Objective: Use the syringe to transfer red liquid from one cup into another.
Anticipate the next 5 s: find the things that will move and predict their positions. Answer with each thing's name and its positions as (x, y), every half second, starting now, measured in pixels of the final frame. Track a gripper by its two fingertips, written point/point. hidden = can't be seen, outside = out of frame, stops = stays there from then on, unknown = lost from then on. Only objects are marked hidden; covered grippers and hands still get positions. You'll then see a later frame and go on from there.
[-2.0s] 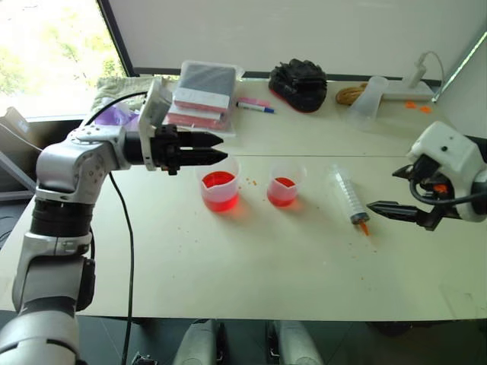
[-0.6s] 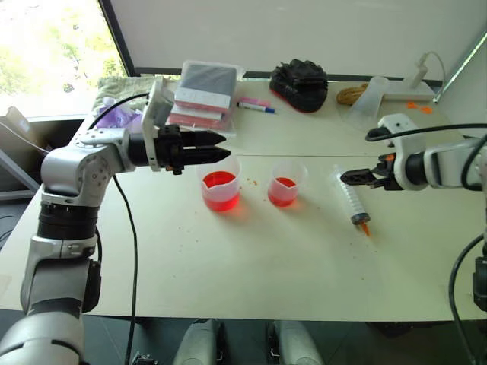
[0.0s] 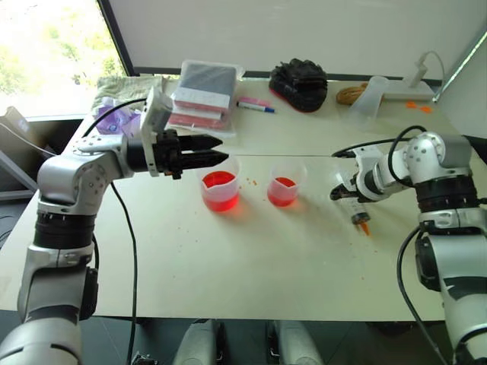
clear plastic syringe with orange tip: (349, 197) (350, 192) (320, 55) (256, 82) (227, 117) (225, 132) (223, 146) (222, 152) stops
left gripper: (223, 142)/(229, 156) (219, 141)/(225, 155) (194, 110)/(202, 125) (177, 95)/(186, 109) (176, 95)/(185, 108) (188, 105)/(196, 118) (199, 116)/(207, 128) (210, 122)/(218, 134) (223, 125)/(229, 133) (221, 124)/(227, 129) (226, 122)/(231, 126)
right gripper: (330, 197)/(343, 189) (338, 195)/(350, 189) (306, 62)/(332, 56) (241, 93)/(267, 89) (213, 128)/(237, 123) (212, 141)/(235, 135) (210, 154)/(232, 147) (210, 159)/(231, 152) stops

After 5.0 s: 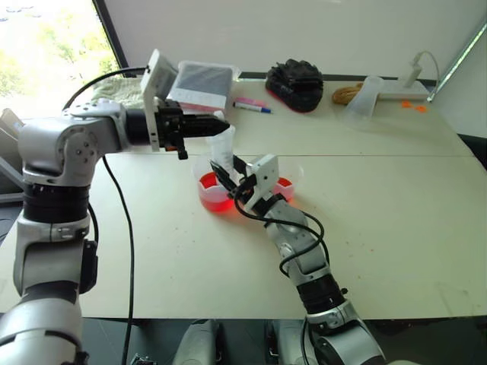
clear plastic syringe with orange tip: (223, 153) (222, 152) (223, 149) (222, 147) (221, 145) (219, 144) (219, 143) (219, 142) (216, 141) (214, 137) (204, 131)
left gripper: (226, 122)/(231, 126) (227, 119)/(231, 123) (227, 112)/(231, 116) (226, 109)/(230, 112) (224, 106)/(228, 109) (222, 103)/(226, 106) (222, 101)/(226, 104) (222, 99)/(225, 102) (218, 100)/(221, 103) (212, 90)/(223, 108) (154, 104)/(168, 119)
right gripper: (210, 160)/(232, 154) (210, 160)/(232, 154) (211, 158)/(233, 153) (210, 157)/(232, 153) (208, 157)/(231, 152) (208, 157)/(230, 151) (208, 156)/(230, 151) (207, 155)/(229, 149) (204, 155)/(227, 148) (202, 151)/(225, 144) (195, 145)/(217, 136)

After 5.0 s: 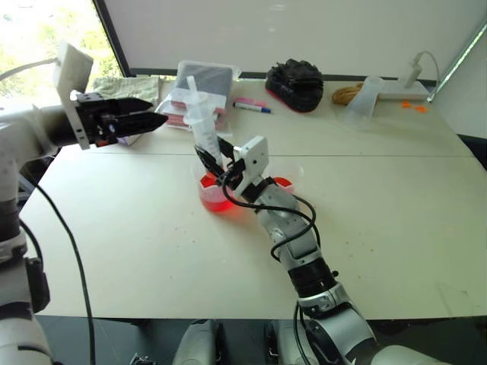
clear plastic syringe with orange tip: (204, 131) (213, 119) (279, 32) (288, 106) (292, 112) (288, 119) (289, 120) (290, 124) (291, 128) (291, 132) (297, 135)
left gripper: (154, 104)/(168, 119) (161, 102)/(176, 115) (209, 83)/(221, 95) (265, 61)/(275, 75) (291, 55)/(301, 67) (292, 57)/(301, 70) (288, 68)/(295, 81) (294, 79)/(301, 88) (297, 88)/(303, 96) (299, 98)/(304, 104) (304, 105)/(310, 111)
right gripper: (195, 145)/(217, 136) (203, 135)/(226, 127) (259, 38)/(294, 40) (272, 119)/(299, 117) (276, 121)/(304, 120) (273, 131)/(300, 130) (275, 131)/(301, 129) (275, 133)/(301, 131) (275, 135)/(301, 133) (275, 137)/(301, 135) (282, 140)/(307, 138)

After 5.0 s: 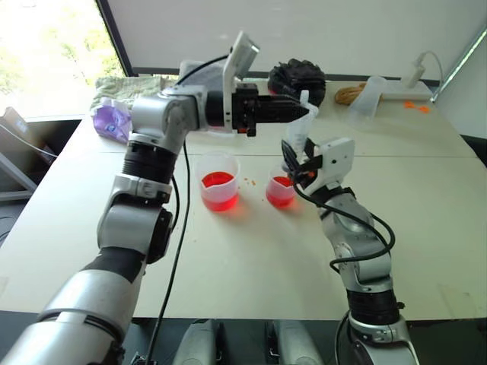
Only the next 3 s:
clear plastic syringe with orange tip: (297, 135) (301, 122) (323, 117) (375, 120) (349, 184) (343, 192) (338, 198)
left gripper: (304, 105)/(310, 111) (266, 94)/(276, 105) (235, 143)/(239, 160) (250, 147)/(252, 166) (254, 149)/(256, 169) (247, 154)/(249, 174) (237, 160)/(240, 179)
right gripper: (282, 140)/(307, 138) (284, 129)/(312, 128) (305, 125)/(333, 124) (358, 123)/(381, 125) (338, 183)/(350, 176) (336, 187)/(346, 184) (339, 188)/(351, 186)

